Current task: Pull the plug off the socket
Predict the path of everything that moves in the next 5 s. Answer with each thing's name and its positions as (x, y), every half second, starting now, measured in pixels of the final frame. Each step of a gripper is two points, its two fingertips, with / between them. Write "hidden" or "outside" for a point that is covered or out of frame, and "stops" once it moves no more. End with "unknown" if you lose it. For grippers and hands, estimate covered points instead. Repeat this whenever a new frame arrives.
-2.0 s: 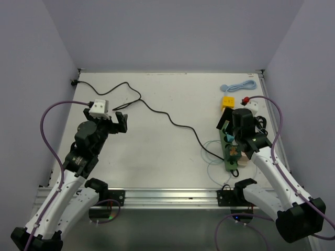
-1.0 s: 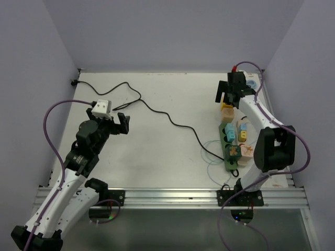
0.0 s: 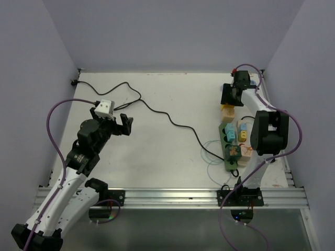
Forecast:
robot's left gripper: (113, 114)/(132, 118) (128, 111)/(145, 113) (184, 104)/(197, 107) (212, 110)/(223, 114) (217, 111)/(228, 114) (217, 112)/(226, 114) (216, 112)/(225, 115) (218, 112)/(226, 115) (219, 113)/(227, 116) (218, 113)/(227, 116) (216, 110)/(226, 113)
robot's right gripper: (223, 103)/(234, 105) (223, 102)/(234, 104) (223, 101)/(233, 104) (223, 102)/(233, 105) (223, 102)/(233, 106) (223, 102)/(233, 106) (224, 102)/(233, 107) (224, 101)/(234, 104) (225, 102)/(235, 106) (227, 101)/(237, 105) (227, 98)/(238, 101)

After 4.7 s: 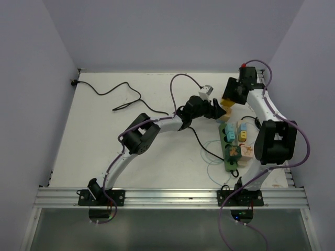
yellow cube plug: (228, 101) (235, 96) (232, 92) (193, 93) (167, 95) (157, 95) (159, 95) (163, 96) stops
robot's left gripper: (217, 111)/(225, 113) (214, 109)/(226, 114) (206, 105)/(218, 111) (158, 93)/(175, 97) (133, 98)/(153, 104) (131, 100)/(150, 106) (130, 100)/(150, 106) (130, 100)/(150, 106) (135, 102)/(153, 108) (136, 103)/(154, 109) (140, 102)/(159, 108)
robot's right gripper: (225, 98)/(235, 101) (231, 93)/(242, 97) (228, 90)/(239, 93) (184, 93)/(193, 95) (157, 93)/(165, 96) (153, 93)/(163, 98) (162, 94)/(171, 100) (169, 88)/(180, 93) (211, 98)/(227, 101) (217, 110)/(233, 113) (220, 111)/(230, 113)

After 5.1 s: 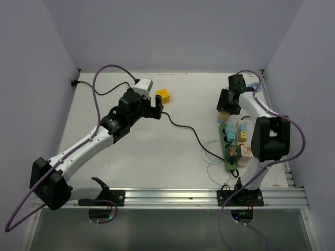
beige cube plug: (224, 114) (224, 114) (225, 114) (224, 115) (223, 116) (222, 116) (219, 118) (217, 119) (217, 120) (215, 116) (217, 117)
light blue power strip: (225, 110) (224, 110) (223, 110) (221, 110) (219, 111) (217, 111) (215, 112) (213, 113) (213, 113) (211, 109) (212, 110)
robot's left gripper: (145, 102)/(163, 107) (185, 99)/(198, 101) (202, 99)/(212, 97) (214, 108)/(224, 106) (214, 111)/(224, 107) (219, 106)/(222, 104) (216, 108)/(219, 106) (215, 109)/(218, 107) (214, 109)/(217, 107) (213, 104)/(216, 103) (215, 104)/(218, 103)
robot's right gripper: (219, 111)/(230, 114) (222, 111)/(232, 115) (221, 112)/(231, 115) (220, 111)/(230, 114) (220, 110)/(230, 112) (218, 112)/(228, 115) (215, 114)/(224, 117) (212, 115)/(222, 118) (211, 117)/(220, 120) (209, 113)/(219, 115) (214, 113)/(223, 117)

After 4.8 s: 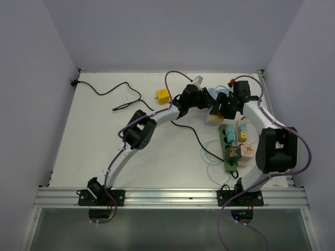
beige cube plug: (216, 117) (218, 117) (220, 111) (234, 102) (233, 101) (234, 99) (210, 103) (183, 92) (177, 94) (177, 95) (180, 96)
light blue power strip: (211, 110) (213, 110) (210, 110) (214, 111) (217, 115) stops
robot's left gripper: (213, 104)/(217, 103) (215, 104)/(219, 103) (211, 105)/(214, 105) (217, 106)/(221, 105) (220, 111)/(231, 110) (203, 96)/(217, 98) (166, 80)/(184, 84) (112, 103)/(133, 107) (108, 109)/(130, 112) (109, 109)/(130, 112) (111, 109)/(132, 112)
robot's right gripper: (212, 113)/(221, 116) (214, 114)/(223, 118) (213, 109)/(223, 112) (230, 96)/(241, 101) (230, 95)/(240, 100) (232, 94)/(242, 100) (209, 98)/(217, 103) (179, 88)/(186, 93) (174, 90)/(180, 95) (173, 91)/(182, 99) (182, 93)/(190, 101)

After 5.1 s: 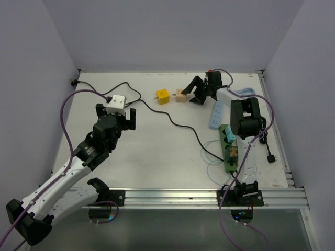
green power strip: (228, 148) (228, 148) (228, 148) (228, 148) (228, 148) (227, 148) (225, 145) (218, 141) (214, 140) (211, 141) (210, 141)
light blue charger plug: (230, 130) (230, 130) (230, 130) (230, 130) (230, 130) (229, 129) (228, 127) (223, 124) (220, 124) (218, 124) (216, 125)
teal charger plug: (231, 138) (231, 138) (231, 138) (231, 138) (231, 137) (230, 137) (228, 136) (223, 133) (220, 133) (218, 134) (217, 134)
dark green patterned cube plug: (233, 154) (233, 154) (233, 154) (233, 154) (233, 154) (232, 153) (229, 154) (222, 153) (219, 153) (216, 155) (215, 155)
robot's left gripper: (111, 109)/(133, 112) (114, 110)/(134, 113) (117, 110)/(137, 115) (120, 111)/(140, 116) (120, 111)/(140, 116) (120, 111)/(140, 116) (127, 112)/(146, 118) (147, 117)/(164, 123) (182, 129)/(195, 137) (202, 135)/(213, 143) (209, 138)/(217, 144)
robot's right gripper: (182, 93)/(190, 101) (195, 86)/(207, 92) (222, 110)/(236, 112) (224, 123)/(237, 124) (222, 127)/(233, 129) (225, 128)/(231, 129) (225, 128)/(230, 128) (221, 120)/(226, 121) (215, 122)/(220, 123) stops

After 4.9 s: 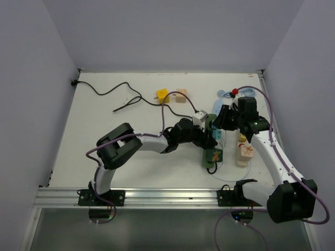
green power strip: (210, 141) (209, 140) (209, 140) (205, 139) (202, 138) (203, 138) (201, 137) (201, 136) (195, 135) (183, 130) (184, 127)
light blue charger plug: (216, 125) (217, 124) (217, 125) (215, 125) (214, 125) (214, 125) (213, 124) (213, 124) (213, 124) (215, 125) (213, 131)
teal charger plug: (217, 134) (218, 134) (218, 135) (213, 135) (211, 134) (212, 134) (210, 134) (211, 133) (204, 131) (192, 123) (193, 122)
dark green patterned cube plug: (215, 155) (214, 154) (214, 155) (207, 154) (203, 154) (204, 153) (201, 153) (202, 152) (197, 149) (188, 141) (187, 140)
robot's left gripper: (208, 137)/(217, 144) (211, 140)/(215, 142) (210, 140)/(215, 141) (205, 140)/(208, 141) (203, 138)/(207, 140) (203, 138)/(207, 140) (201, 137)/(204, 139) (202, 136)/(206, 138) (200, 136)/(203, 138) (185, 130)/(188, 130) (185, 129)/(189, 129)
robot's right gripper: (214, 123)/(219, 123) (215, 123)/(220, 123) (216, 123)/(221, 124) (212, 123)/(217, 125) (213, 124)/(217, 125) (213, 123)/(218, 125) (212, 123)/(216, 124) (213, 123)/(218, 124) (211, 122)/(215, 124) (214, 121)/(218, 123) (212, 130)/(216, 131)

